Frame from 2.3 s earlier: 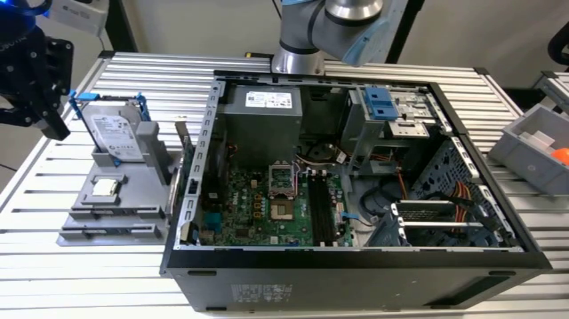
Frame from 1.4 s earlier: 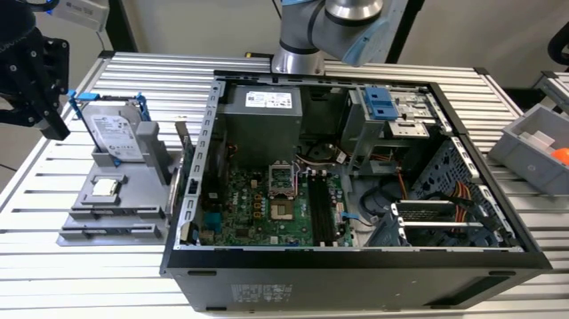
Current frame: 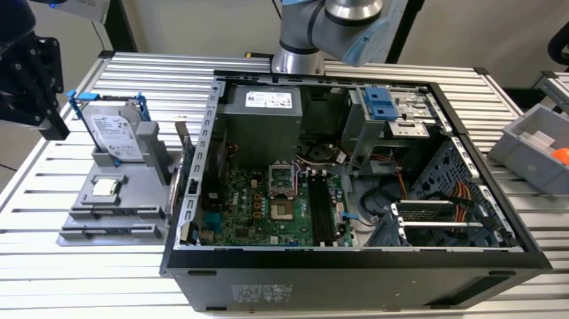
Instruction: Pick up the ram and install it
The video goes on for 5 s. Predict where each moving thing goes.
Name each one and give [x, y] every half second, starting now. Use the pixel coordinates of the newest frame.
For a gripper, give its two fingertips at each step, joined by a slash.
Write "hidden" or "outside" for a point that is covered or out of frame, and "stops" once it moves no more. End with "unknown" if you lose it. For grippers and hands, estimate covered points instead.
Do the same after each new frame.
gripper: [58, 135]/[58, 135] [58, 135]/[58, 135] [58, 135]/[58, 135] [59, 134]/[59, 134] [60, 132]/[60, 132] [61, 131]/[61, 131] [61, 130]/[61, 130] [61, 130]/[61, 130] [61, 130]/[61, 130] [69, 98]/[40, 151] [69, 98]/[40, 151]

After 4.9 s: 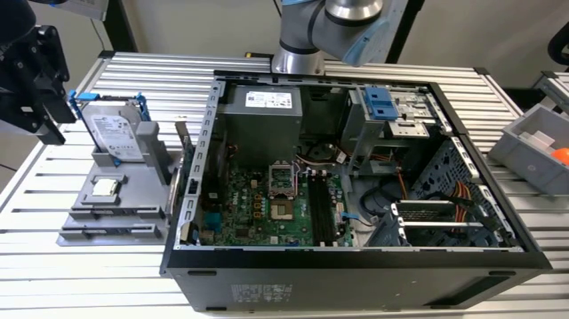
gripper: [69, 98]/[40, 151] [69, 98]/[40, 151] [69, 98]/[40, 151] [70, 100]/[41, 153] [73, 103]/[42, 156] [74, 104]/[43, 157] [73, 105]/[43, 158] [74, 107]/[44, 161] [74, 109]/[44, 163] stops

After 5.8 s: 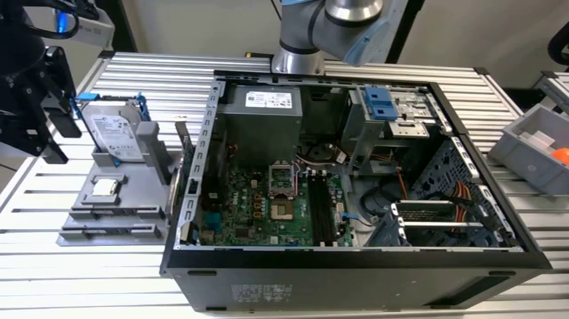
gripper: [74, 116]/[45, 170] [75, 119]/[45, 174] [75, 123]/[46, 178] [76, 126]/[47, 181] [77, 129]/[49, 184] [79, 132]/[51, 187] [80, 134]/[53, 189] [81, 136]/[54, 191] [83, 138]/[56, 193] [84, 140]/[58, 195] [85, 142]/[59, 197]

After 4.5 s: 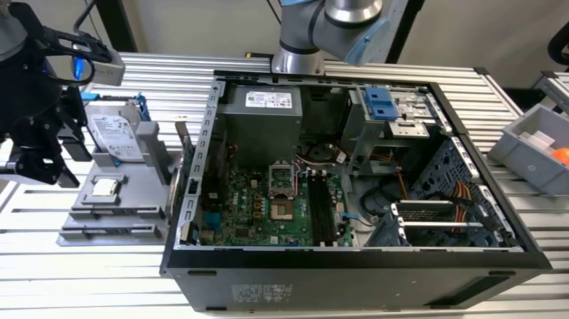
gripper: [84, 140]/[58, 195] [85, 142]/[59, 197] [87, 144]/[61, 198] [88, 146]/[62, 200] [89, 148]/[63, 202] [90, 150]/[65, 204] [91, 153]/[66, 207] [91, 155]/[66, 210] [91, 158]/[67, 212] [92, 160]/[68, 215] [93, 163]/[69, 217]

